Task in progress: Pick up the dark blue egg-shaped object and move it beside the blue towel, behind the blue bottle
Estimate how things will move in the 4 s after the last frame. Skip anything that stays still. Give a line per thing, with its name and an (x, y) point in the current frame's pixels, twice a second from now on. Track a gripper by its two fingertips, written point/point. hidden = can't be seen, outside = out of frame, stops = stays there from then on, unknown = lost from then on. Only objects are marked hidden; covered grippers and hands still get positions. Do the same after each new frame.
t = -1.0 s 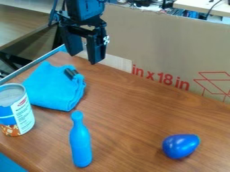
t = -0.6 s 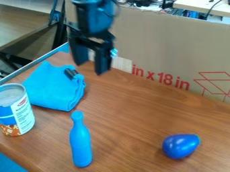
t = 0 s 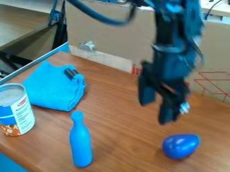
dark blue egg-shaped object: (180, 146) (180, 146) (180, 146) (177, 128) (174, 111) (129, 82) (102, 87) (98, 98) (96, 105)
black robot gripper: (148, 103)/(166, 122) (171, 118)/(188, 140) (175, 134)/(191, 155) (170, 122)/(186, 141) (164, 110)/(181, 127) (121, 84)/(137, 94) (94, 88)/(110, 98) (89, 98)/(105, 108) (87, 104)/(102, 113)

